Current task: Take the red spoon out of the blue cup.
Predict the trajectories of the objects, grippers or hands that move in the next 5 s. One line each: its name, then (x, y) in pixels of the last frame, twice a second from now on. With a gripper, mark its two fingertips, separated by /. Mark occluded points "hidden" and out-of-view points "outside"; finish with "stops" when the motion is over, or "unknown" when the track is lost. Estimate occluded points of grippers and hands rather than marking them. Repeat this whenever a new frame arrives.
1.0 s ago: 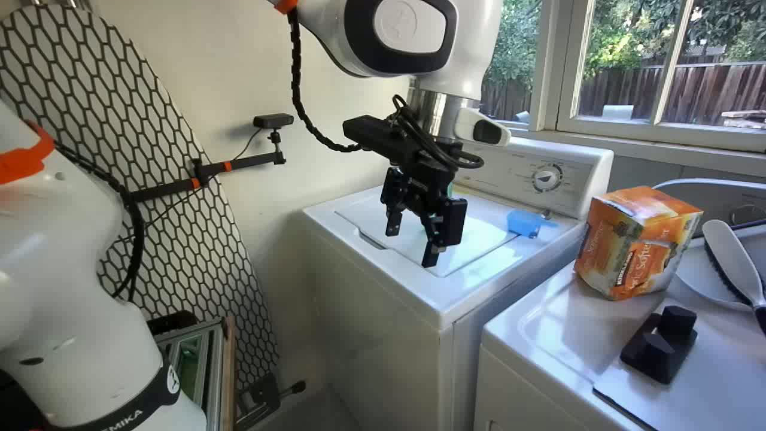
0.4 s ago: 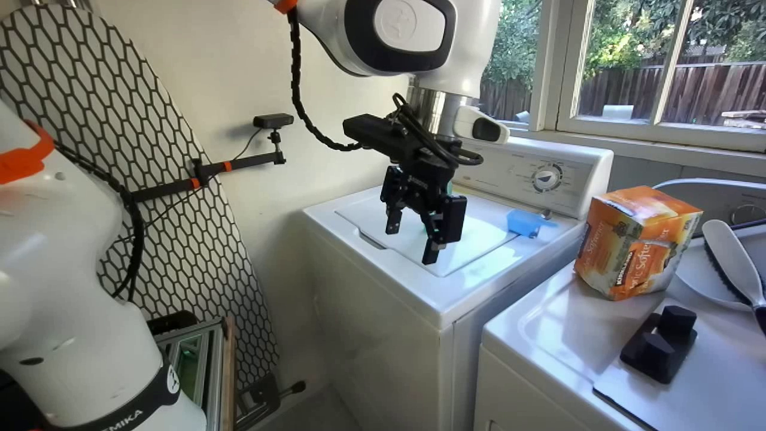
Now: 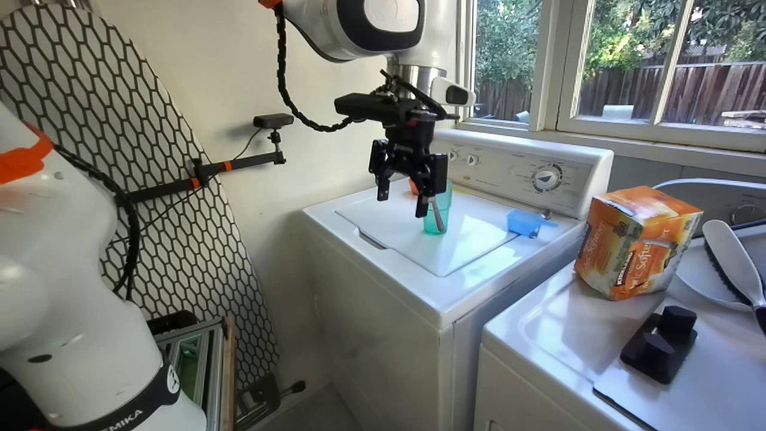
gripper: (420, 219)/(383, 204) (412, 165)/(381, 161) (428, 163)/(402, 159) (428, 161)/(402, 157) (425, 163)/(401, 159) (434, 166)/(412, 163) (432, 172)/(418, 169) (433, 178)/(421, 175) (432, 177)/(424, 176) stops

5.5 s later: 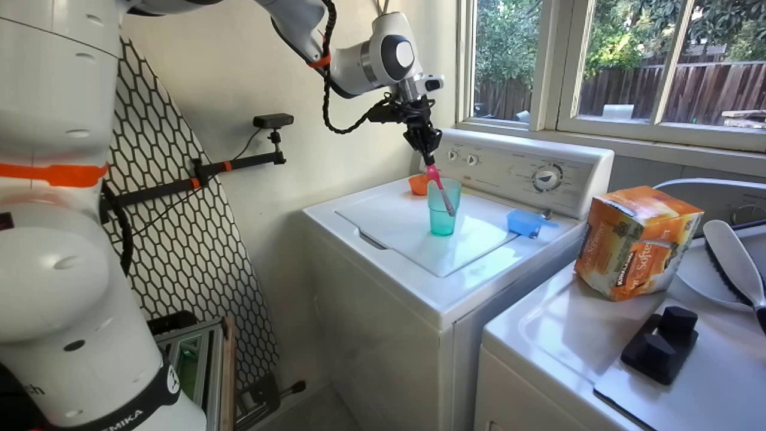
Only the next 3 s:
red plastic spoon: (440, 188) (431, 152) (420, 157) (418, 182) (415, 195) (415, 201) (415, 206)
gripper: (431, 166)/(430, 166) (415, 124)/(414, 124) (401, 143)/(399, 144) (397, 175)/(396, 176) (394, 188)/(393, 189) (400, 176)/(387, 184) (403, 132)/(375, 143)

